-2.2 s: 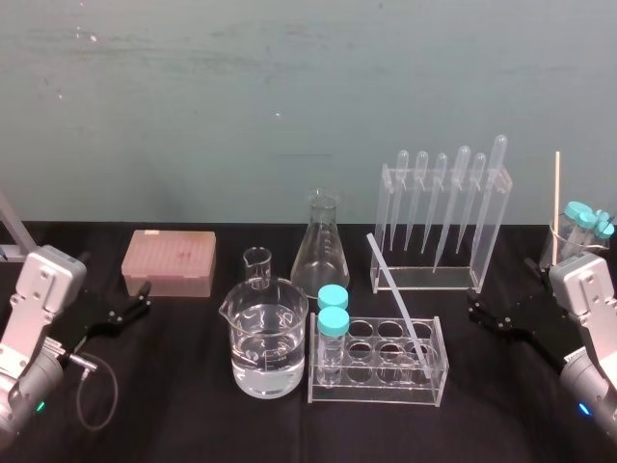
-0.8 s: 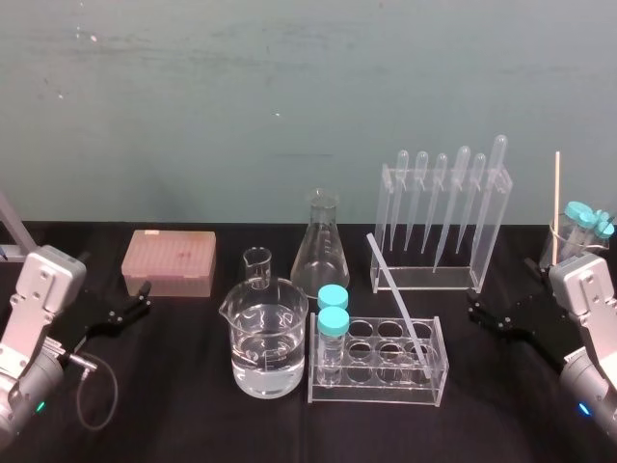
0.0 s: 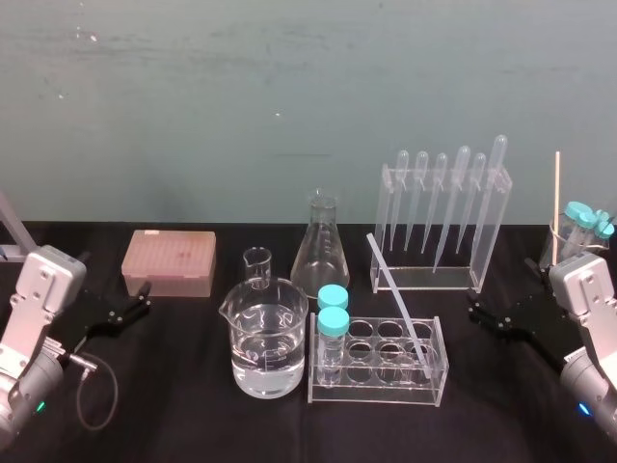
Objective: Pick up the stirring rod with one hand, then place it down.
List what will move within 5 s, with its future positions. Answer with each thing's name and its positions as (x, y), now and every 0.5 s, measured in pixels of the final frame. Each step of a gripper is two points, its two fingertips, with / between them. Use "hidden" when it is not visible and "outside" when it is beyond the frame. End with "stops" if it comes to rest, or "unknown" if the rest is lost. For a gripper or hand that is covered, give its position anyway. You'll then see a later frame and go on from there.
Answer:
translucent stirring rod: (399, 305) (399, 305) (399, 305) (399, 305) (399, 305) (399, 305) (401, 304) (402, 304) (405, 296) (413, 256) (421, 216)
robot's right gripper: (468, 289)/(521, 262) (469, 288)/(522, 261) (474, 210)/(535, 186) (388, 228)/(436, 197) (357, 260)/(397, 233) (357, 262)/(396, 234) (362, 256)/(390, 237) (374, 250)/(383, 244) (379, 249)/(382, 247) (391, 197)/(395, 195) (413, 152)/(417, 148)

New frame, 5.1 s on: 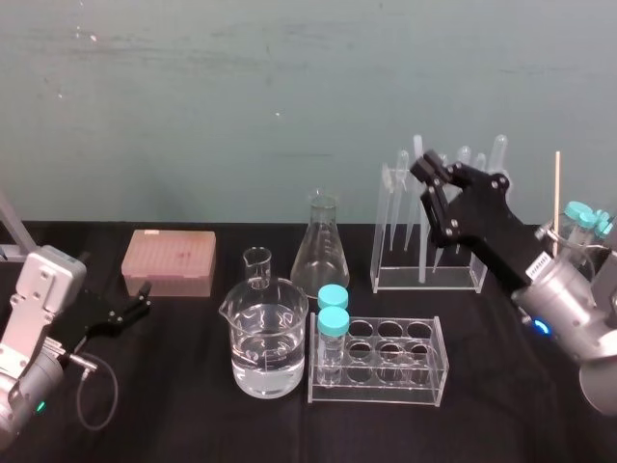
translucent stirring rod: (422, 208) (429, 222) (434, 232) (434, 232) (434, 232) (434, 232) (434, 232) (434, 232) (428, 242) (422, 254) (414, 265)
robot's right gripper: (417, 162)/(421, 159) (427, 186)/(431, 183) (426, 184)/(429, 181) (425, 183)/(429, 180) (425, 183)/(429, 180) (425, 183)/(429, 180) (425, 183)/(429, 180) (425, 183)/(429, 180) (425, 183)/(429, 180) (414, 197)/(417, 194) (401, 218)/(404, 215)

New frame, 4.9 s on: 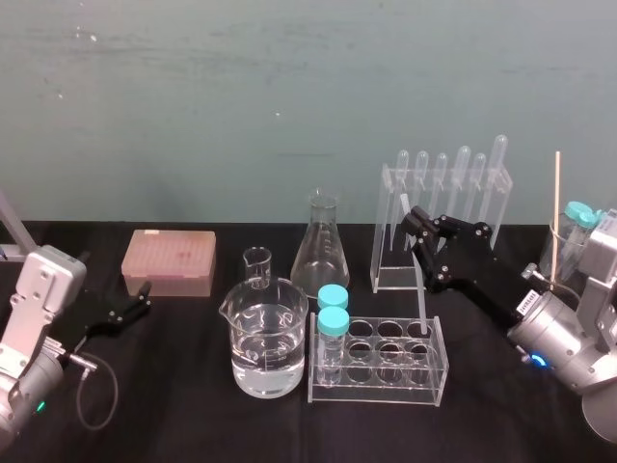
translucent stirring rod: (416, 263) (404, 273) (399, 294) (398, 298) (397, 300) stops
robot's right gripper: (404, 215)/(408, 212) (390, 228)/(393, 225) (377, 252)/(380, 249) (377, 253)/(380, 250) (369, 255)/(382, 242) (360, 264)/(389, 232) (387, 206)/(435, 164) (443, 249)/(492, 219) stops

